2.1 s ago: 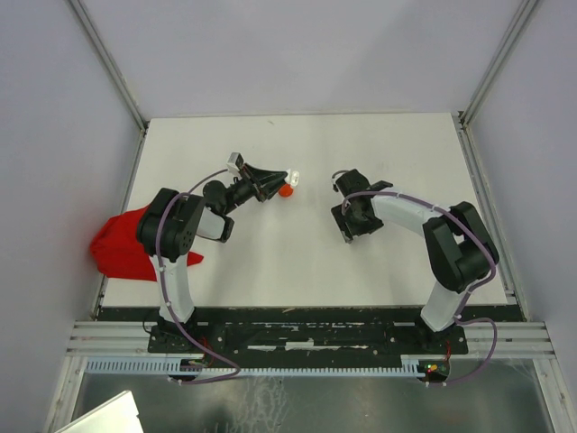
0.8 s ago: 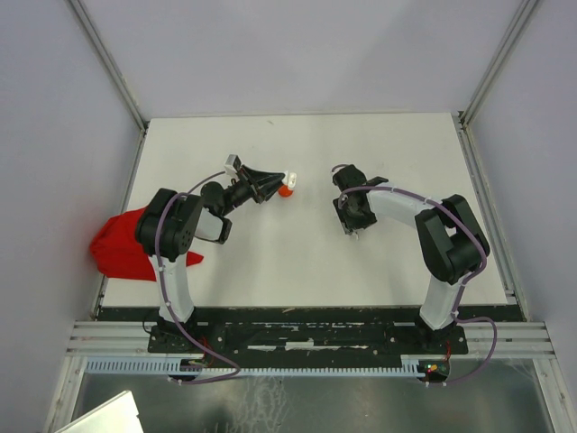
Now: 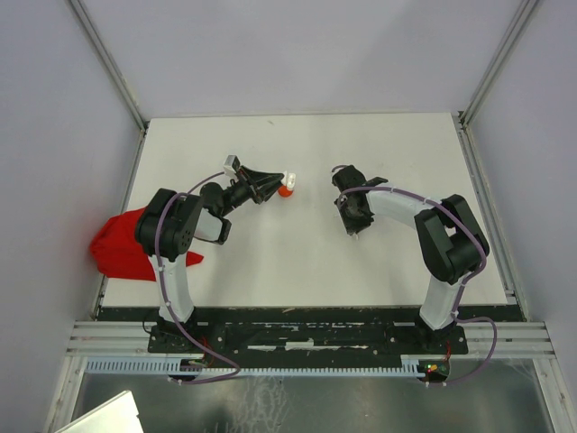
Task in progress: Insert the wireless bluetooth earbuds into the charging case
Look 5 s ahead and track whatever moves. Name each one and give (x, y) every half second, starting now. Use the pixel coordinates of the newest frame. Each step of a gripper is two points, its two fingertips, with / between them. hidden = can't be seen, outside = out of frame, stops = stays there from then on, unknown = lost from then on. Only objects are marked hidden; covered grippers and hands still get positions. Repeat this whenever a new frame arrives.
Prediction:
white round charging case: (289, 180) (289, 180) (289, 180) (296, 186) (301, 188) stops
white earbud: (355, 236) (355, 236) hidden hidden (303, 178) (302, 181) (302, 183) stops
robot's left gripper: (285, 179)/(283, 175) (285, 179)/(283, 175) (285, 179)/(283, 175) (291, 185)/(290, 181) (298, 185)/(297, 181) (299, 184)/(297, 179) (301, 184)/(299, 179) (301, 182)/(300, 178) (301, 182)/(300, 177) (300, 182)/(298, 178) (296, 182)/(295, 177)
robot's right gripper: (351, 233)/(357, 231) (353, 232)/(357, 231) (343, 203)/(347, 202) (313, 169)/(316, 167) (304, 174)/(306, 171) (303, 181)/(305, 178) (302, 181)/(304, 178) (303, 185)/(305, 182) (302, 187)/(306, 181) (310, 173)/(326, 161) (339, 204)/(362, 199)

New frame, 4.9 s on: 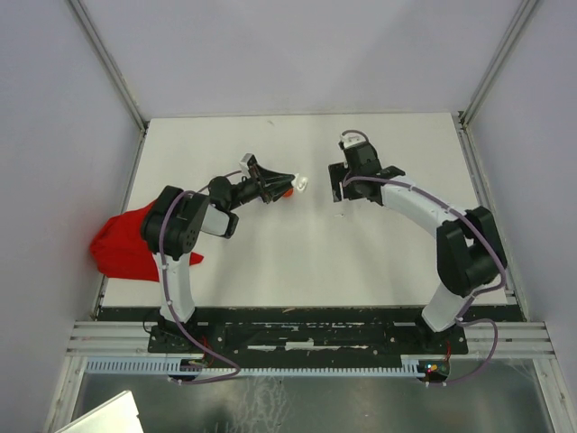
robot's right gripper: (336, 195)/(359, 190) (349, 219)/(372, 213) (348, 223)/(371, 217) (343, 216)/(366, 210) (339, 207)/(362, 202) (341, 201)/(361, 196) (327, 201)/(341, 197) (328, 206)/(340, 203) (329, 207)/(338, 204) (331, 206)/(337, 205) (332, 202)/(333, 202)

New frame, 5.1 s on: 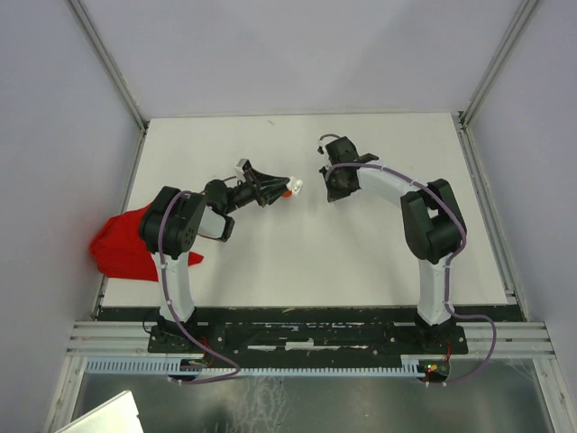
white round charging case: (294, 185) (297, 187) (299, 185) (300, 179) stops
robot's left gripper: (291, 185)/(290, 180) (294, 186)/(293, 182) (295, 185)/(294, 181) (297, 177)/(295, 173) stops
robot's right gripper: (331, 199)/(333, 198) (316, 158)/(317, 157) (309, 162)/(311, 161) (308, 167)/(309, 166) (307, 170)/(308, 169) (307, 171)/(308, 170) stops

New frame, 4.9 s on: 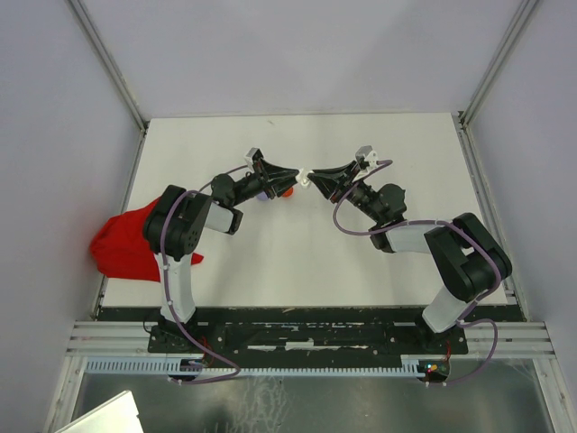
white earbud: (308, 172) (308, 173) (306, 174) (307, 175) (306, 176) (304, 181) (306, 187) (305, 178) (305, 172) hidden hidden
robot's right gripper: (308, 175)/(311, 172) (308, 175)/(311, 172) (307, 177)/(313, 171) (316, 154)/(328, 148) (328, 172)/(353, 167) (314, 198)/(341, 190) (313, 193)/(340, 185) (319, 188)/(347, 182) (320, 189)/(348, 182) (303, 193)/(328, 180) (311, 183)/(339, 173)

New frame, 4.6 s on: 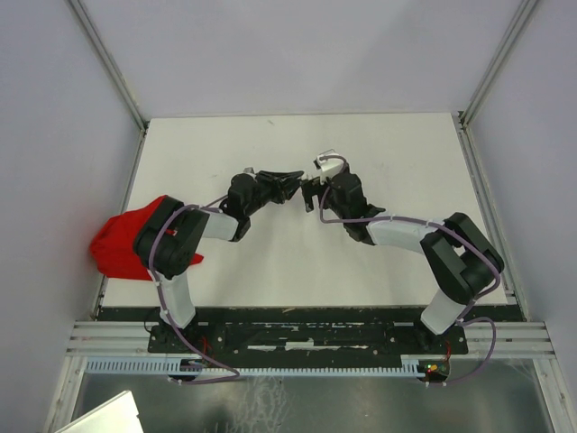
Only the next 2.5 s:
white round charging case: (305, 177) (304, 180) (309, 194) (305, 207) stops
robot's left gripper: (304, 178)/(303, 173) (302, 181)/(301, 176) (305, 198)/(306, 193) (299, 208)/(301, 204) (285, 210)/(295, 198) (223, 183)/(233, 168)
robot's right gripper: (304, 191)/(330, 180) (314, 183)/(342, 173) (340, 180)/(371, 176) (339, 191)/(369, 185) (337, 192)/(367, 186) (350, 176)/(381, 180)

